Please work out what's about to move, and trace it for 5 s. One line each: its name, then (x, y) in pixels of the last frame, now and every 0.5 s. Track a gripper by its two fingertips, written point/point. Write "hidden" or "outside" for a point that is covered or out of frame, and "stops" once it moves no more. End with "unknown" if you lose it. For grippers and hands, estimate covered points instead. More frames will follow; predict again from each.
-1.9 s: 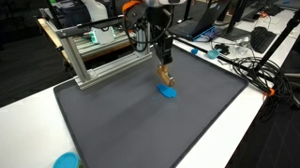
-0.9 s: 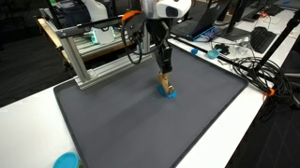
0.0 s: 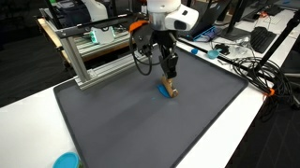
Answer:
wooden roller: (170, 86) (170, 86) (170, 86) (169, 86) (167, 86) (164, 86) (160, 84) (155, 70) (151, 56) (148, 42) (148, 31)
gripper: (169, 70)/(166, 63) (169, 70)/(166, 64) (170, 69)/(167, 63) (170, 69)/(166, 63) (169, 68)/(165, 63) (168, 68)/(163, 63) (165, 68)/(160, 63) (153, 73)/(149, 66) (139, 58)/(137, 49) (147, 6)/outside outside

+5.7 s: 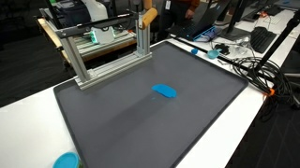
wooden roller: (148, 15) (148, 22) (145, 27) (138, 30) (131, 29) (129, 28) (128, 27) stops
gripper: outside outside (145, 3)/(154, 1) (134, 6)/(143, 3) (126, 4)/(134, 2) (122, 3)/(130, 1) (116, 2)/outside (114, 2)/outside (116, 4)/outside (112, 3)/(131, 1) (113, 5)/(131, 3)

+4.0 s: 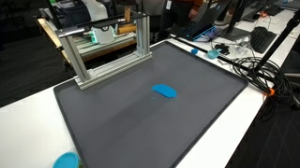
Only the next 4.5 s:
wooden roller: (127, 25) (127, 25) (126, 26) (126, 27) (127, 30) (128, 31) (128, 31) (128, 30) (128, 30) (130, 36)
gripper: (116, 4)/outside (112, 3)/(131, 1) (113, 5)/(131, 3) (117, 7)/(135, 3) (111, 7)/(130, 6) (111, 6)/(129, 6) (111, 7)/(129, 6) (113, 9)/(131, 6) (115, 10)/(133, 5) (116, 5)/outside

